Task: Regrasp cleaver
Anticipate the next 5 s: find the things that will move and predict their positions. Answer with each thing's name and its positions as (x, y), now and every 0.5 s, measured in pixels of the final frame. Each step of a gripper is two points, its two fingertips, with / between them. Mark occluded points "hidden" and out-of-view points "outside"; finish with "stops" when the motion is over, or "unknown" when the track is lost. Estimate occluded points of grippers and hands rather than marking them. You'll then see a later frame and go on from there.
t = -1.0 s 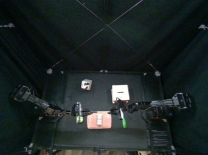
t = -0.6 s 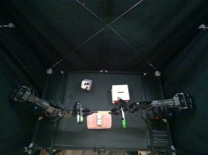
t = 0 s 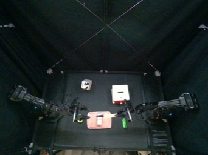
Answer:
left gripper: (91, 111)/(90, 117) (90, 112)/(90, 117) (89, 113)/(90, 118) (91, 113)/(92, 117) (90, 111)/(90, 116) (89, 108)/(89, 114) (89, 106)/(87, 113) (87, 112)/(86, 119) (87, 112)/(85, 119) (86, 110)/(85, 118) (85, 110)/(85, 119)

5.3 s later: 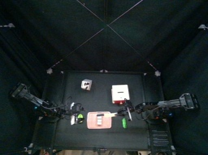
toy cleaver with black handle: (108, 115) (108, 115) (108, 115) (107, 115) (106, 115) (106, 115) (106, 115) (106, 115) (106, 114) (104, 113) (102, 112)
left gripper: (85, 111)/(84, 119) (85, 112)/(87, 119) (85, 112)/(84, 119) (87, 114)/(85, 118) (87, 114)/(85, 117) (89, 112)/(89, 118) (94, 112)/(94, 119) (98, 112)/(99, 119) (101, 113)/(101, 116) (100, 113)/(100, 114) (97, 112)/(97, 113)
right gripper: (114, 114)/(114, 116) (114, 114)/(114, 115) (114, 114)/(114, 115) (114, 114)/(114, 115) (113, 114)/(113, 115) (113, 114)/(113, 115) (113, 114)/(113, 115) (112, 114)/(112, 115) (112, 113)/(112, 115) (111, 113)/(111, 114) (108, 112)/(108, 113)

